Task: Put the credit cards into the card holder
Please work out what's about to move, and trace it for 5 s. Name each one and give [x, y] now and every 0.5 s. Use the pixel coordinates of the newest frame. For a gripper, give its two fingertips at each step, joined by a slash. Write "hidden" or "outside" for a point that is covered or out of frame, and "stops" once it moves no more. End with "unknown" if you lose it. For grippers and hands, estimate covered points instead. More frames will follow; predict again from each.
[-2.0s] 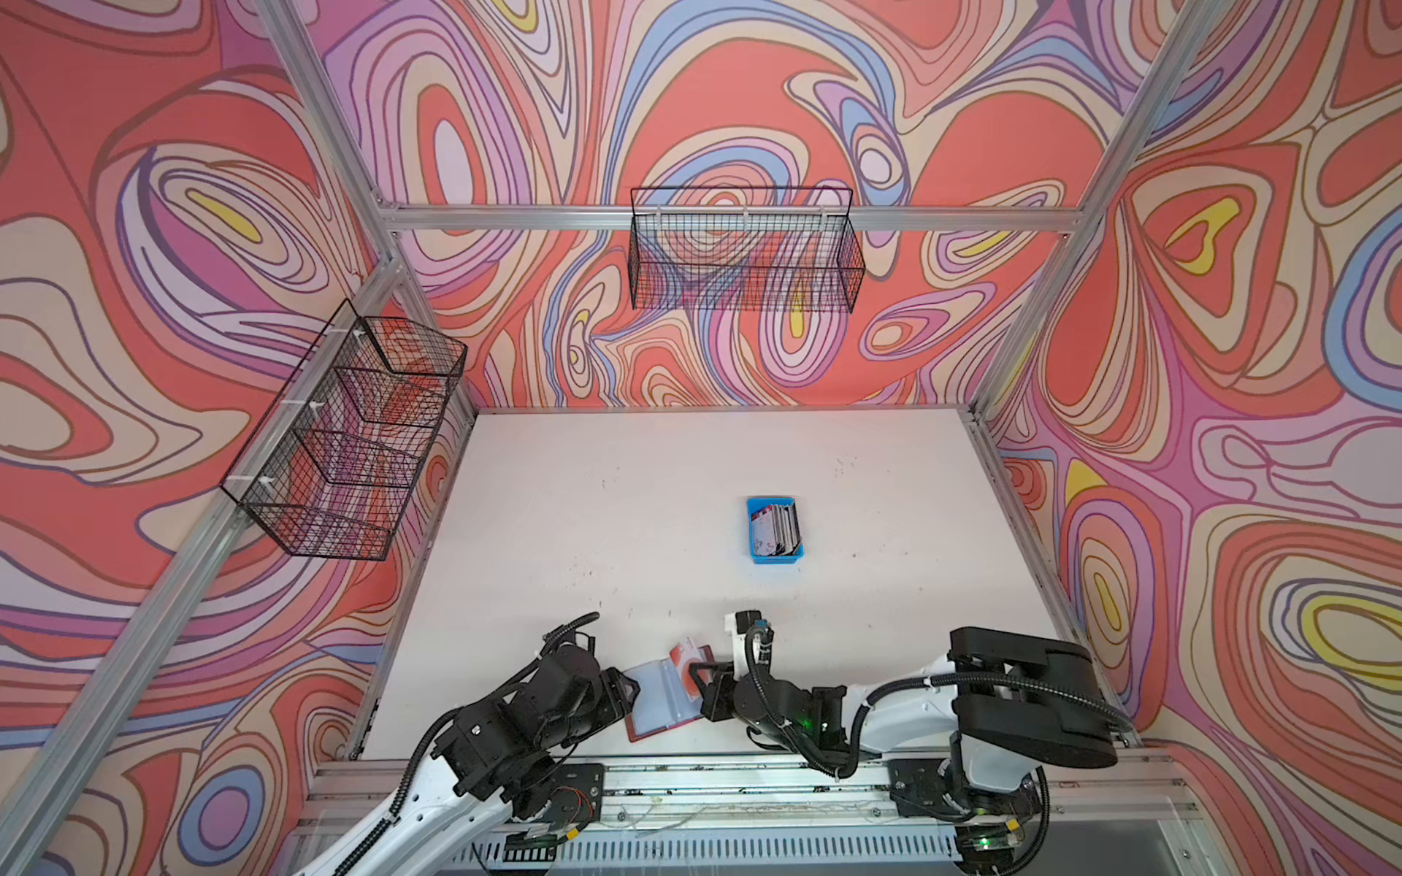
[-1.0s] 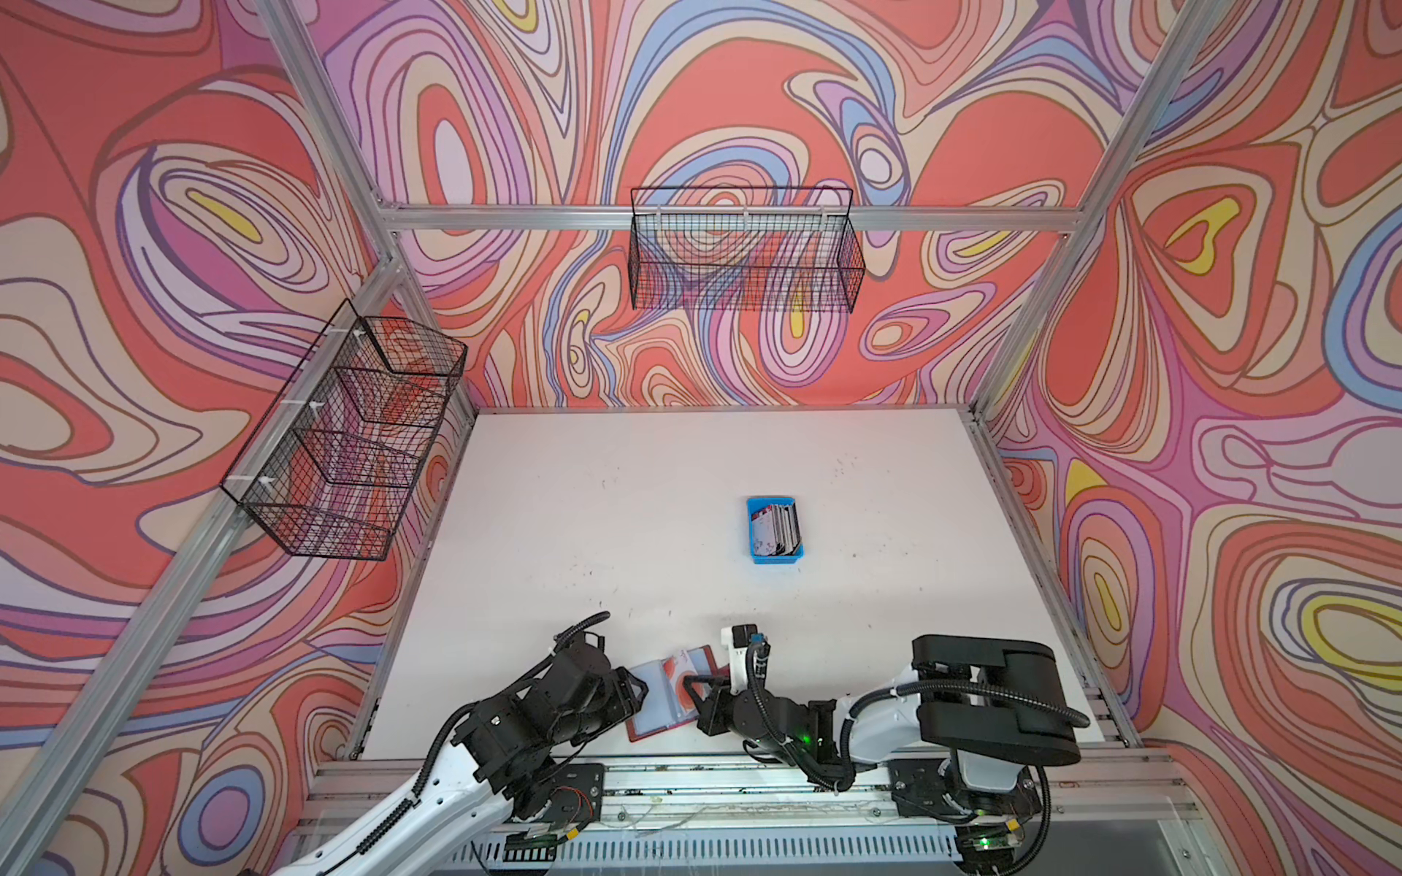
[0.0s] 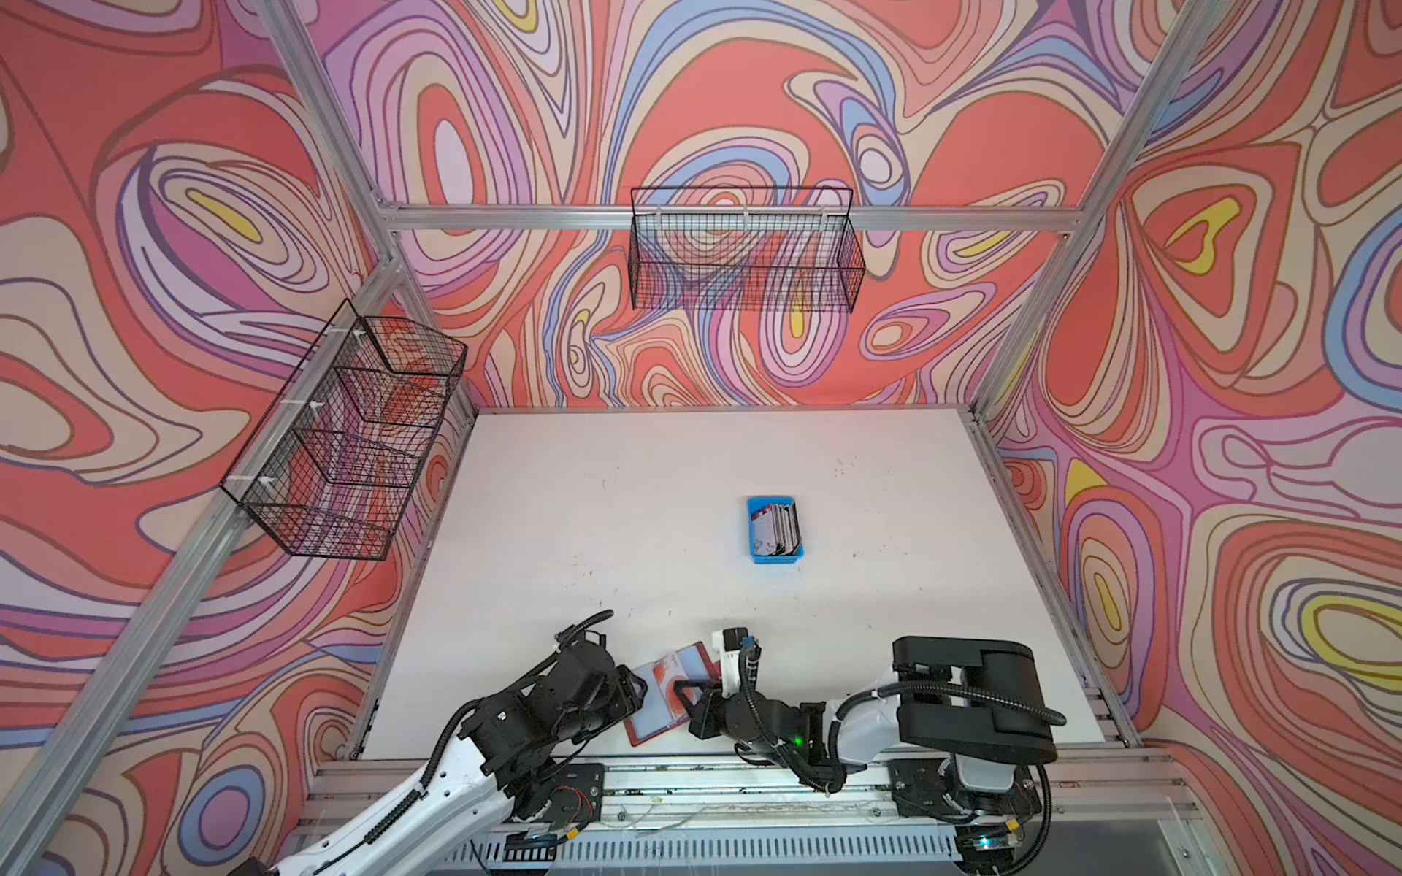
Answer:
white and red credit card: [673, 677] [667, 684] [662, 691] [657, 699] [656, 704] [655, 710] [646, 714] stops
robot's right gripper: [675, 686]/[675, 686] [671, 688]/[671, 688] [662, 691]/[662, 691] [662, 703]/[662, 703] [662, 689]/[689, 689] [664, 693]/[685, 692] [645, 705]/[659, 702] [661, 699]/[677, 696] [689, 690]/[707, 689] stops

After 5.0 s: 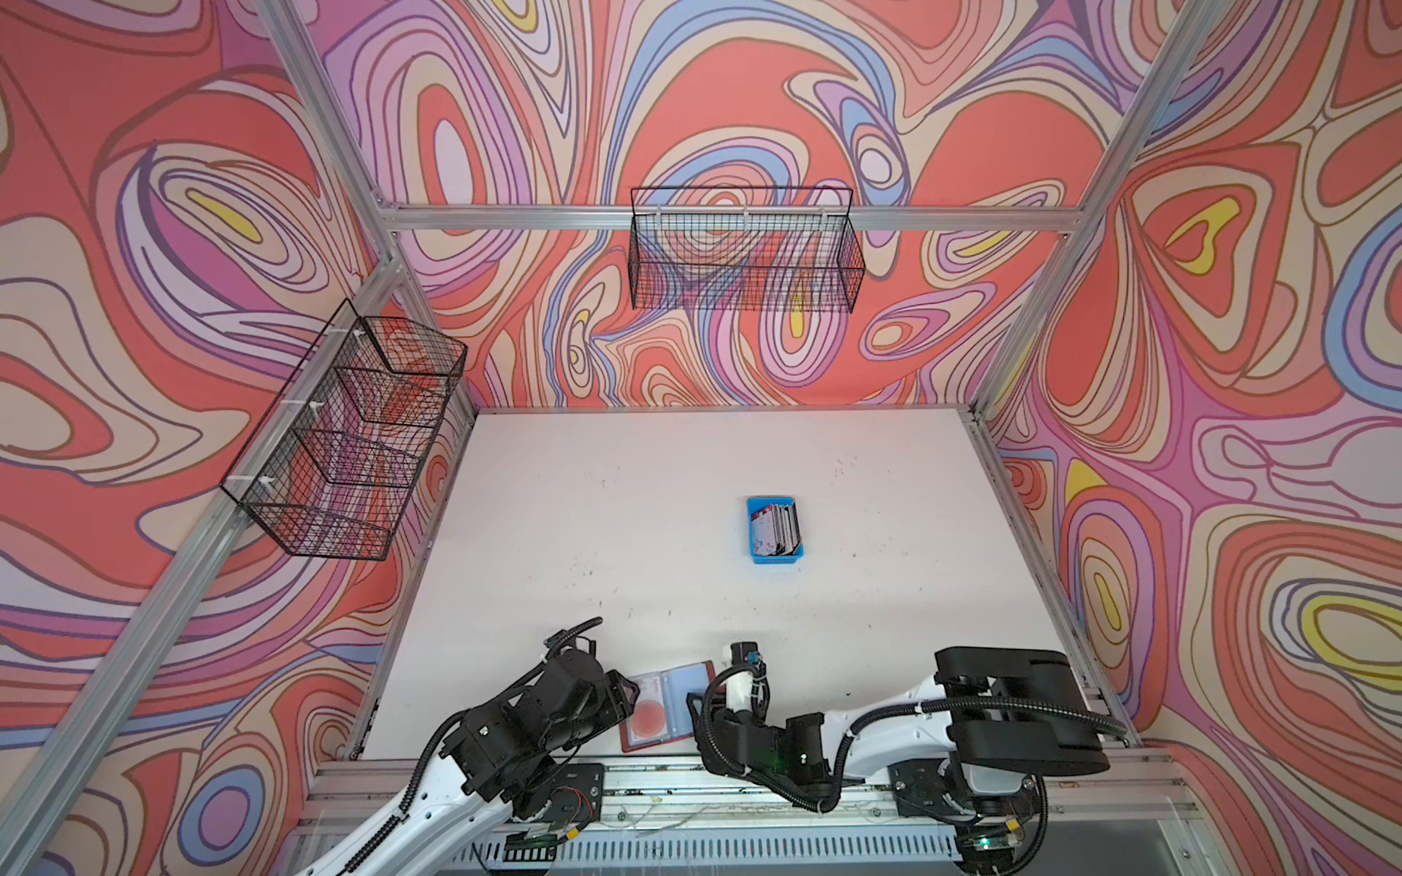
robot's left gripper: [610, 706]/[638, 689] [609, 708]/[637, 691] [608, 708]/[636, 691] [607, 709]/[635, 692] [607, 709]/[635, 692] [603, 707]/[632, 689] [606, 682]/[628, 668] [643, 678]/[665, 666] stops
robot's right gripper: [689, 697]/[707, 696] [689, 696]/[708, 695] [692, 696]/[710, 695] [681, 699]/[699, 698] [658, 697]/[673, 697] [642, 707]/[655, 705] [639, 712]/[651, 710] [638, 712]/[650, 710] [634, 712]/[646, 710] [633, 712]/[644, 710] [640, 705]/[653, 702]

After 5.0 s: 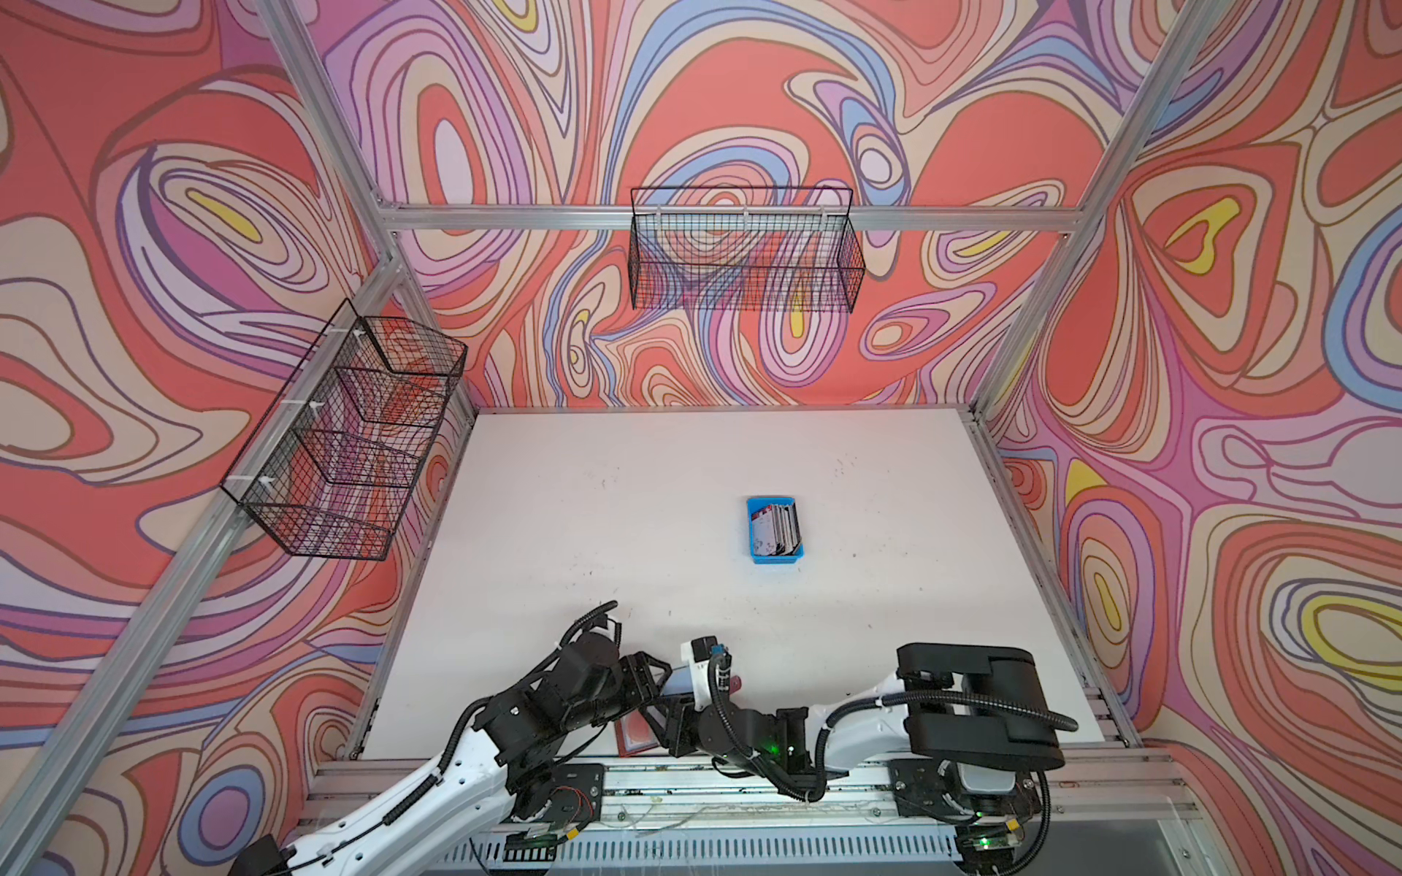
robot's left gripper: [647, 683]/[670, 670] [645, 683]/[668, 670] [608, 673]/[636, 657] [586, 689]/[615, 672] stops
robot's right gripper: [640, 705]/[653, 702] [644, 712]/[657, 710] [625, 721]/[638, 718] [631, 708]/[648, 703] [753, 493]/[792, 501] [782, 523]/[812, 526] [778, 524]/[802, 526] [776, 527]/[797, 528] [764, 526]/[787, 527] [751, 530]/[776, 531] [734, 530]/[757, 533]

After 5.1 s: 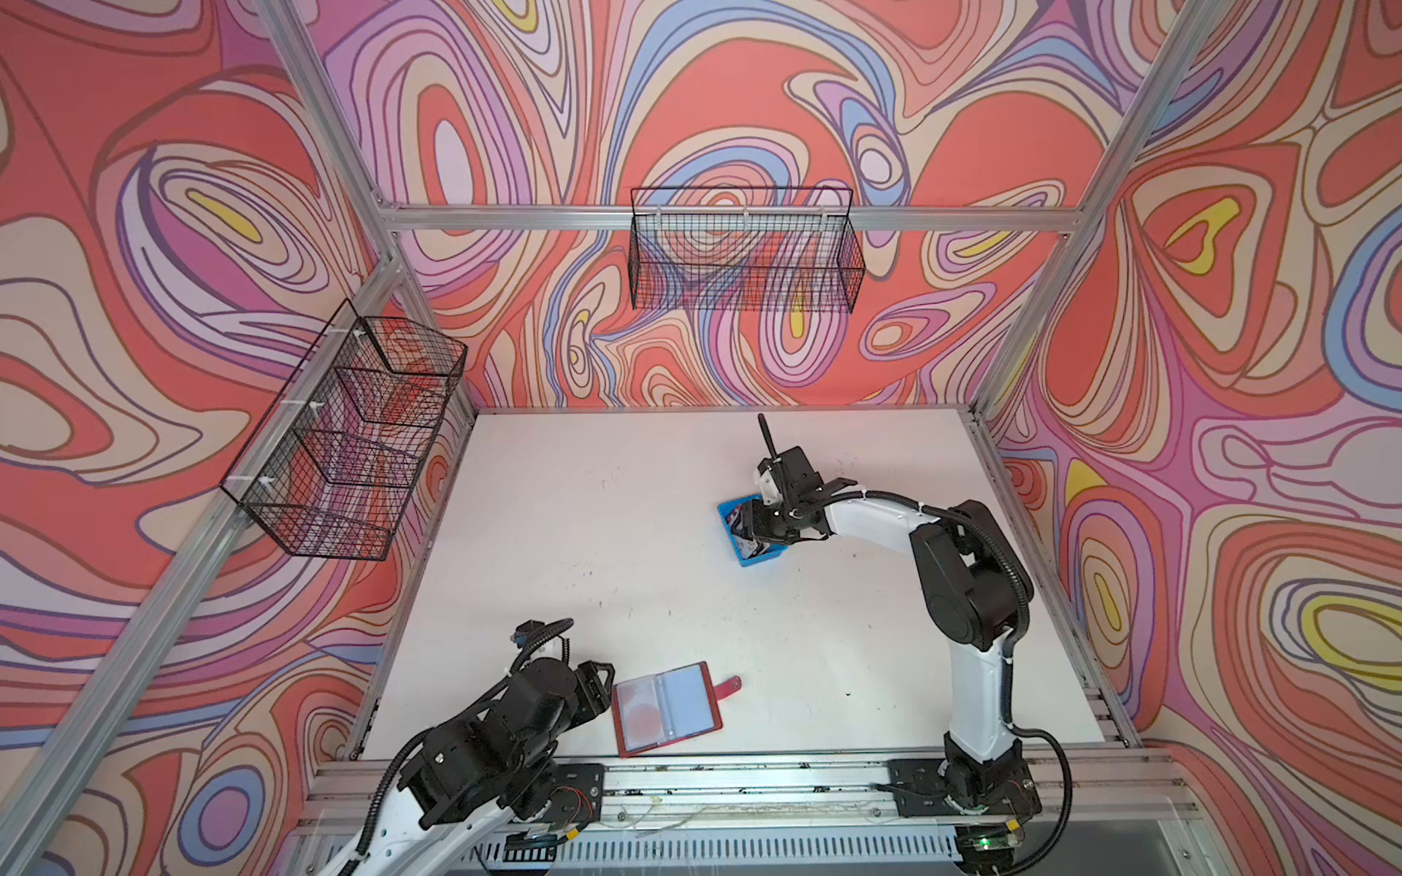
robot's right gripper: [732, 530]/[755, 533] [729, 528]/[751, 532] [735, 522]/[759, 525] [751, 519]/[773, 521] [767, 521]/[797, 524] [785, 530]/[808, 531] [794, 535]/[804, 535] [798, 534]/[801, 534] [799, 537]/[801, 537] stops

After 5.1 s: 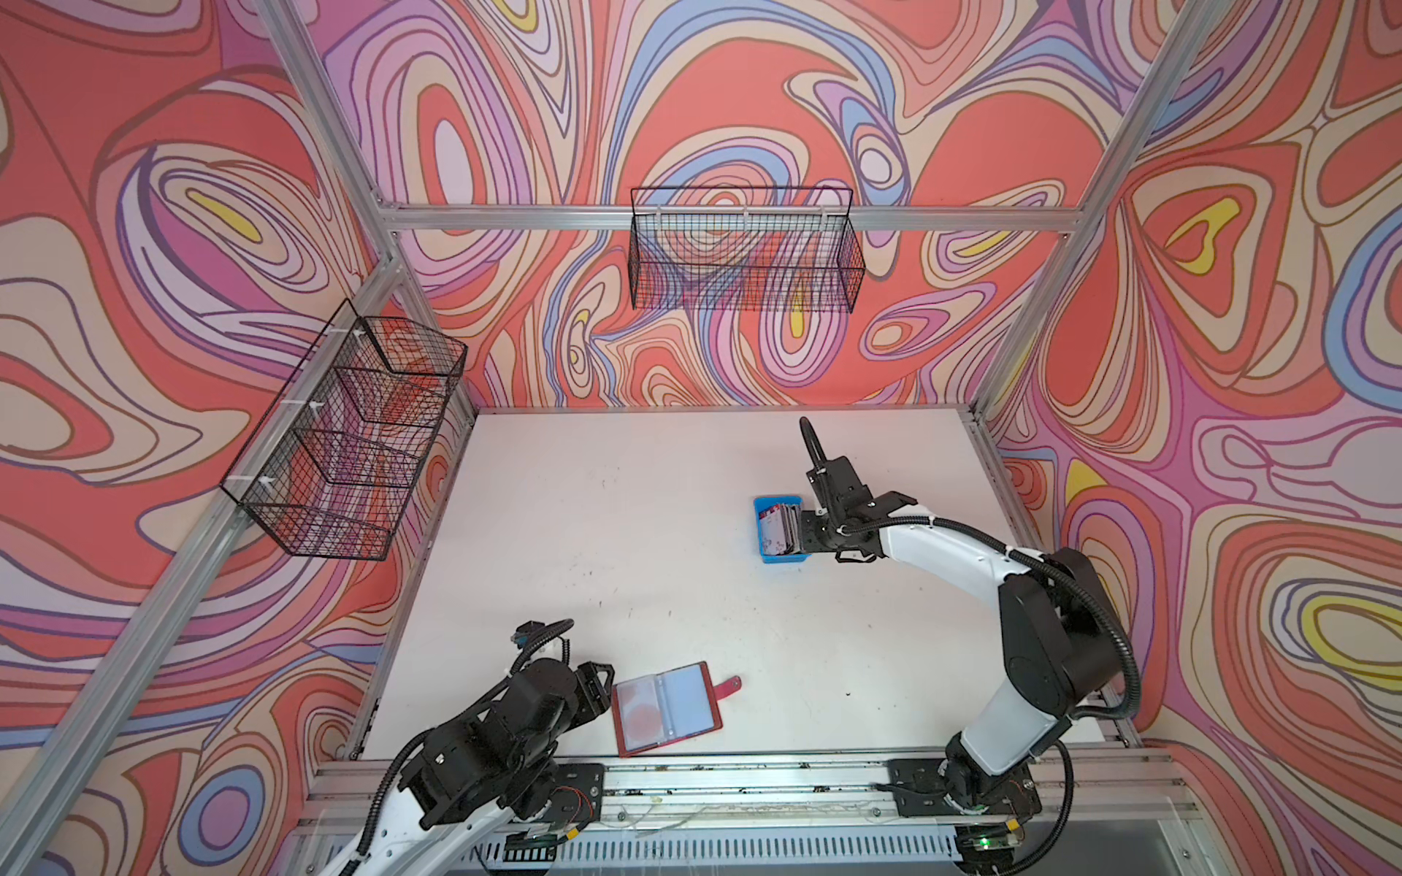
blue card tray: [780, 530] [782, 530] [781, 530] [776, 531] [765, 535] [760, 537] stops
robot's left gripper: [581, 684]/[612, 669] [581, 684]/[612, 670] [581, 684]/[612, 670] [581, 684]/[612, 669] [601, 672]/[628, 661] [692, 527]/[723, 518] [715, 499]/[742, 492] [717, 506]/[733, 502] [717, 519]/[726, 516] [721, 500]/[736, 497] [722, 506]/[734, 503]
robot's right gripper: [811, 534]/[811, 534] [796, 519]/[796, 519] [782, 535]/[782, 535] [761, 541]/[761, 541] [754, 539]/[754, 539] [756, 554]/[756, 554] stops

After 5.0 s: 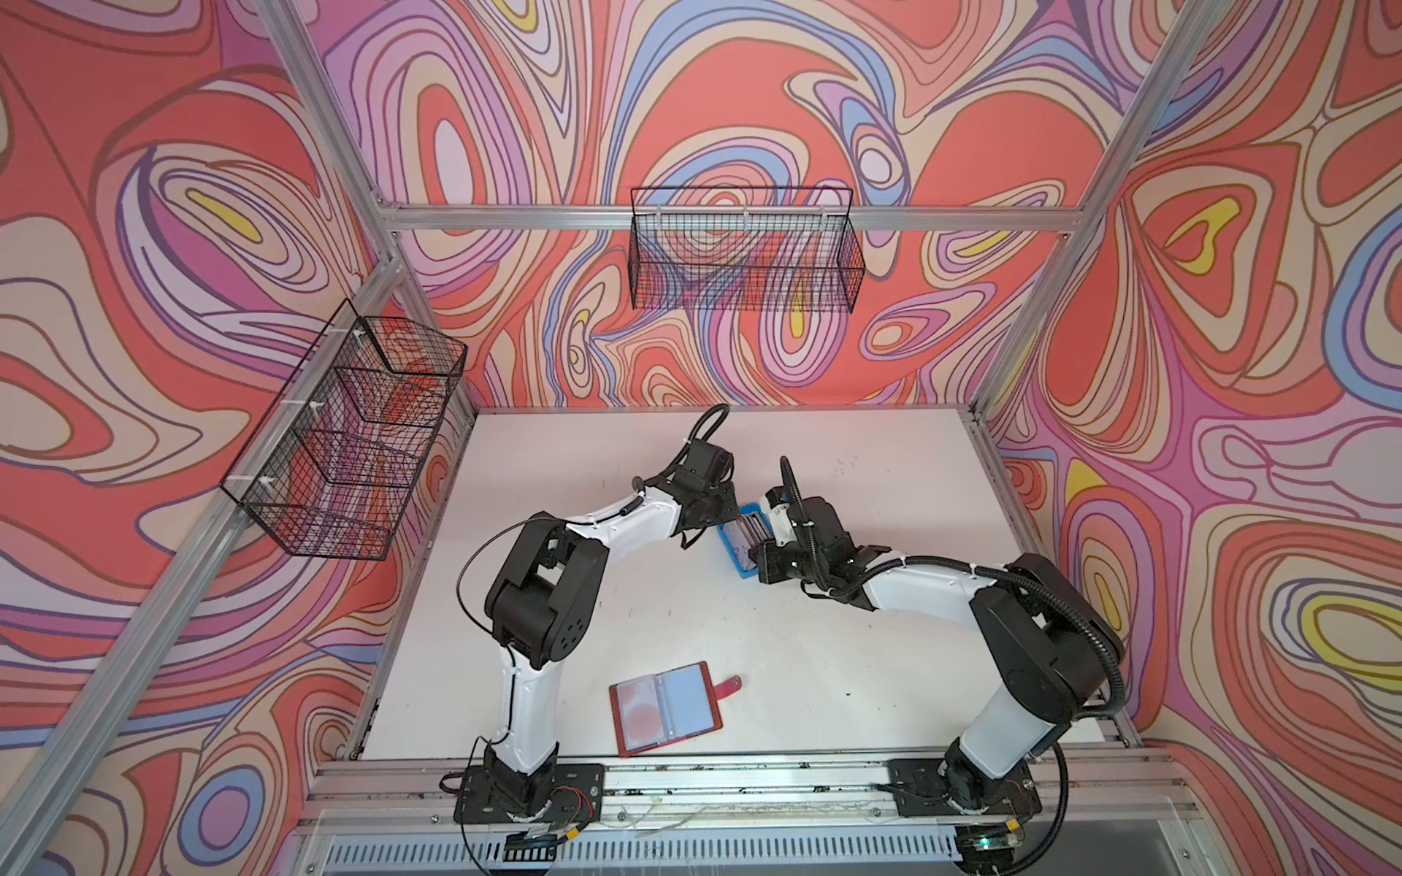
white and red credit card: hidden hidden hidden hidden hidden [747, 534] [747, 525] [760, 513] [751, 539] [713, 610] [689, 665]
robot's left gripper: [722, 507]/[734, 504] [723, 517]/[732, 515] [722, 522]/[732, 520] [729, 504]/[739, 502] [722, 514]/[730, 512] [726, 515]/[731, 514] [725, 522]/[730, 521] [724, 509]/[731, 509] [687, 522]/[697, 521] [588, 616]/[620, 602] [580, 683]/[615, 660]
robot's right gripper: [749, 553]/[749, 553] [749, 552]/[749, 552] [751, 550]/[751, 550] [750, 552]/[750, 552] [749, 551]/[749, 551] [751, 542]/[751, 542] [759, 538]/[759, 538] [773, 533]/[773, 533] [781, 522]/[781, 522] [737, 626]/[737, 626] [706, 690]/[706, 690]

